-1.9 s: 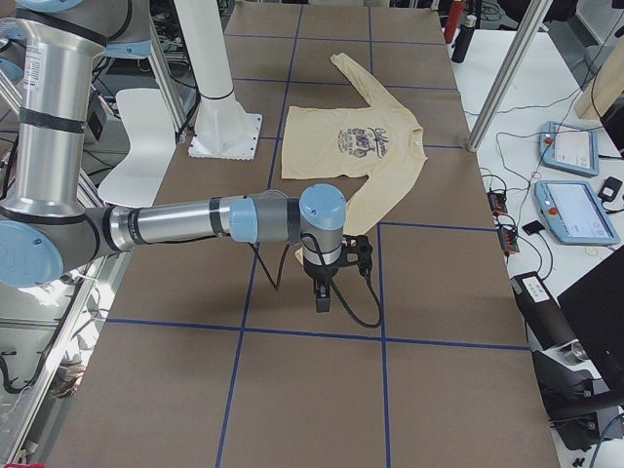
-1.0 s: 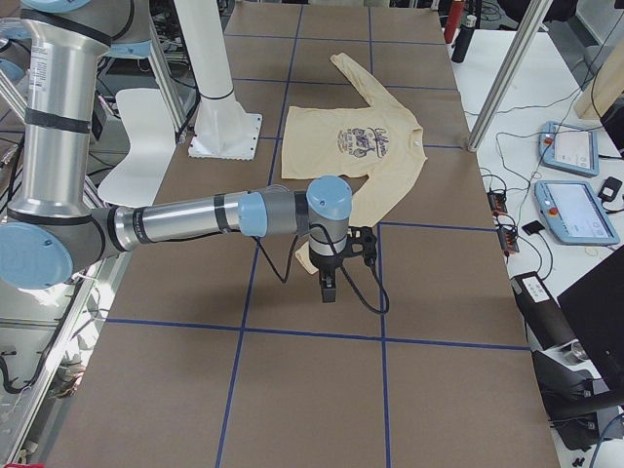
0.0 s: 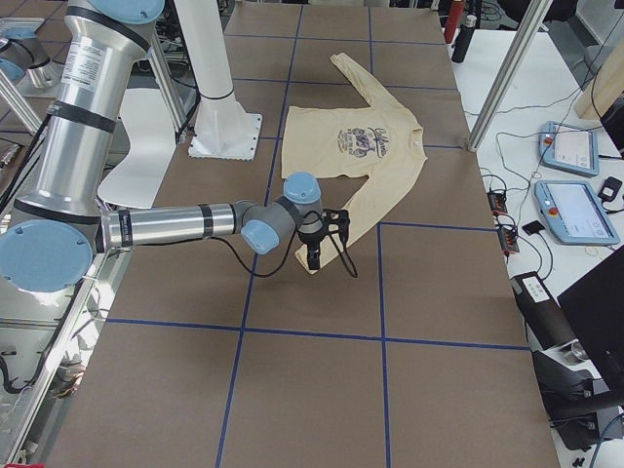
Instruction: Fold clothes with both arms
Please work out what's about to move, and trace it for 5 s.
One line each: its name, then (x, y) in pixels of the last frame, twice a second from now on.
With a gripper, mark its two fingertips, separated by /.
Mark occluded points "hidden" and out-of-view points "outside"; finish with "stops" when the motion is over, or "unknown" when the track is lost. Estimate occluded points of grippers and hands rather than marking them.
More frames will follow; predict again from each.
robot's right gripper: (318, 241)/(317, 267) (315, 245)/(314, 269) (314, 254)/(313, 272) (314, 262)/(312, 277) (314, 264)/(313, 277) (314, 268)/(314, 268) (321, 247)/(321, 247) (349, 209)/(349, 209) (378, 145)/(378, 145) (392, 99)/(392, 99) (399, 77)/(399, 77)

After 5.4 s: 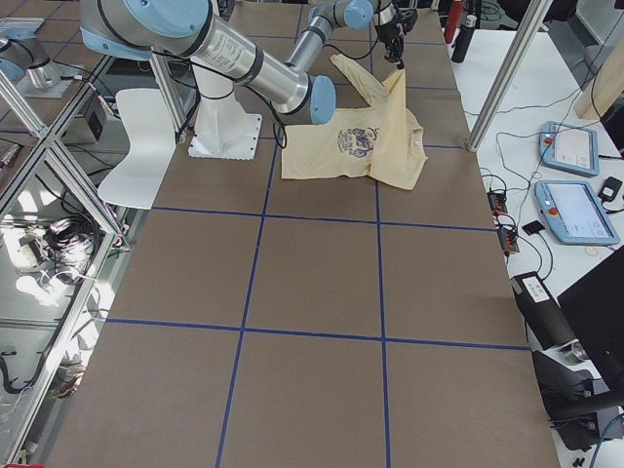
robot's left gripper: outside outside outside outside outside (363, 4)/(353, 11) (345, 29)/(335, 37) (340, 41)/(330, 50) (339, 48)/(331, 55) (339, 53)/(332, 59) (337, 56)/(334, 59)
robot's right gripper: (401, 69)/(401, 69) (395, 66)/(395, 66) (395, 53)/(392, 59) (399, 44)/(390, 59) (397, 76)/(390, 92) (384, 122)/(382, 139) (361, 171)/(364, 192) (348, 198)/(351, 222) stops

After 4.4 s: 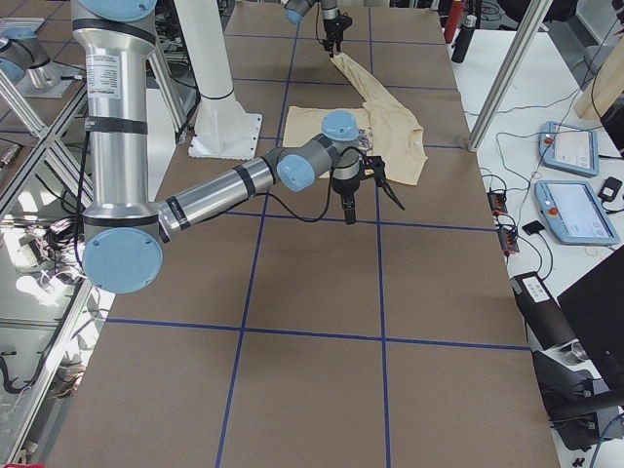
robot's left gripper: (339, 53)/(332, 58) (338, 56)/(334, 59) (337, 57)/(337, 57) (345, 58)/(345, 58) (361, 59)/(361, 59) (379, 73)/(379, 73) (376, 113)/(376, 113) (371, 135)/(372, 139) (369, 128)/(369, 140) (358, 112)/(355, 123) (337, 96)/(331, 106)
robot's right gripper: (346, 199)/(350, 223) (346, 199)/(350, 222) (347, 198)/(351, 222) (348, 197)/(352, 221) (349, 194)/(353, 218) (349, 194)/(353, 218) (349, 194)/(353, 218) (349, 194)/(353, 218) (352, 189)/(354, 214) (351, 169)/(349, 191) (325, 153)/(321, 173)

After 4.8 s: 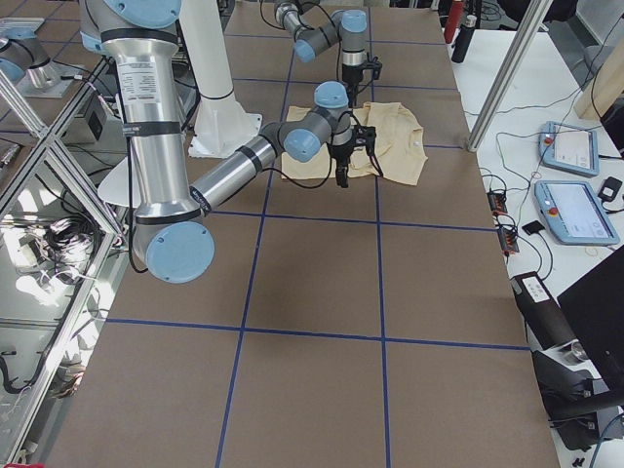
robot's left gripper: (343, 99)/(338, 109) (326, 94)/(319, 101) (308, 100)/(304, 109) (299, 105)/(296, 113) (294, 110)/(292, 114) stops
robot's right gripper: (336, 157)/(333, 178) (305, 150)/(300, 169) (294, 150)/(288, 169) (293, 150)/(288, 169) (293, 150)/(288, 169) (293, 150)/(287, 169) (292, 150)/(287, 169) (291, 150)/(286, 169) (287, 158)/(282, 176) (285, 170)/(282, 178) (285, 174)/(282, 182)

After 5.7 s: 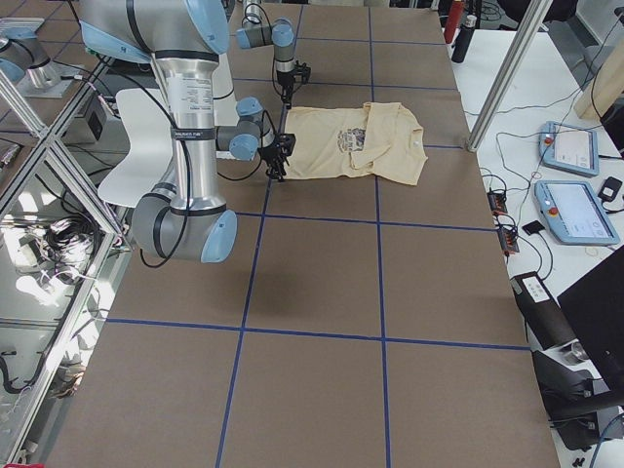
pale yellow long-sleeve shirt: (354, 143) (354, 143) (354, 142) (342, 140) (328, 139) (333, 139) (340, 140) (346, 142) (352, 142) (356, 141) (357, 141)
robot's left gripper: (290, 110)/(290, 110) (290, 110)/(290, 110) (287, 107)/(287, 107) (268, 87)/(268, 87) (263, 73)/(263, 73) (303, 75)/(303, 75) (330, 65)/(330, 65) (355, 80)/(355, 80) (373, 95)/(373, 95) (378, 94)/(378, 94) (378, 90)/(375, 97)
robot's right gripper: (284, 175)/(282, 181) (283, 177)/(283, 177) (283, 166)/(283, 166) (264, 143)/(264, 143) (261, 141)/(261, 141) (306, 143)/(306, 143) (342, 133)/(342, 133) (371, 139)/(371, 139) (390, 152)/(390, 152) (399, 158)/(399, 158) (398, 156)/(397, 163)

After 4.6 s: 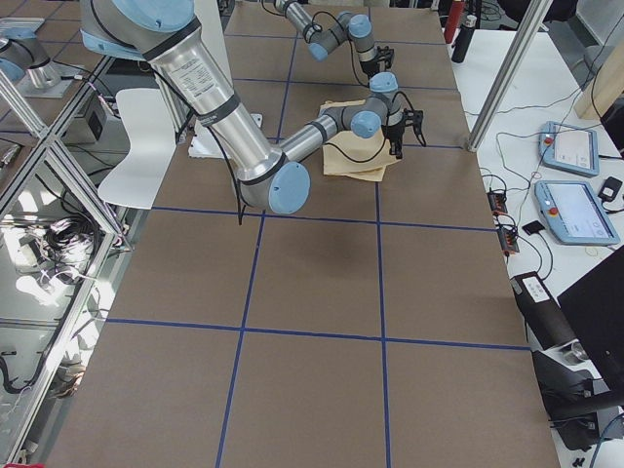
pale yellow long-sleeve shirt: (357, 140) (358, 141) (358, 141) (358, 141) (358, 141) (358, 141) (356, 139) (353, 134) (368, 130) (383, 127) (384, 127)
robot's left gripper: (378, 93)/(378, 93) (377, 89)/(374, 97) (361, 81)/(355, 92) (338, 94)/(332, 103) (328, 102)/(323, 110) (326, 105)/(322, 111) (325, 108)/(324, 108) (342, 98)/(342, 98) (386, 91)/(386, 92) (416, 96)/(415, 97) (412, 84)/(407, 92)
robot's right gripper: (399, 158)/(399, 158) (399, 155)/(397, 163) (394, 149)/(393, 168) (393, 149)/(392, 168) (393, 149)/(392, 168) (393, 149)/(392, 168) (392, 149)/(391, 168) (392, 149)/(391, 168) (391, 147)/(390, 166) (391, 146)/(389, 165) (390, 138)/(387, 157)

